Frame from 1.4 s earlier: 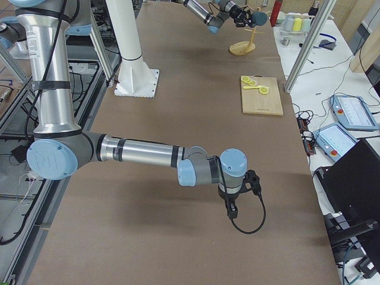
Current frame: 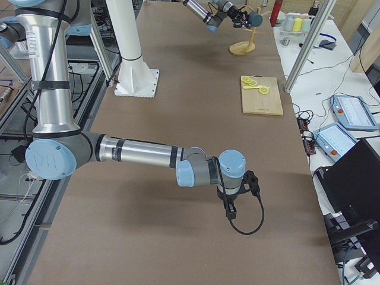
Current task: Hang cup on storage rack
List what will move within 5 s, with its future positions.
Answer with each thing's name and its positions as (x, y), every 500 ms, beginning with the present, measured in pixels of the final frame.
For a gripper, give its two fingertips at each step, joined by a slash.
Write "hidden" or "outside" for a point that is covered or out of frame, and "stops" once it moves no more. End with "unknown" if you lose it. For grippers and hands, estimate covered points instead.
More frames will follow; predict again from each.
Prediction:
robot's left gripper: (247, 31)/(248, 31) (248, 31)/(249, 30) (244, 34)/(250, 26) (235, 32)/(243, 21) (229, 28)/(233, 17) (228, 28)/(225, 22) (232, 26)/(226, 27) (237, 18)/(230, 24) (239, 5)/(232, 13) outside/(234, 1) outside

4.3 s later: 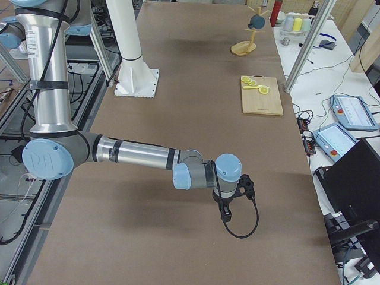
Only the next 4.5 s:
robot's left gripper: outside/(234, 4) outside outside outside/(227, 0) outside/(219, 2) outside/(215, 4) stops
robot's right gripper: (218, 197)/(224, 218) (218, 197)/(223, 218) (218, 197)/(223, 218) (218, 197)/(223, 218) (218, 197)/(223, 218) (217, 198)/(223, 218) (217, 198)/(222, 219) (213, 198)/(219, 219) (210, 200)/(214, 221) (209, 201)/(214, 221)

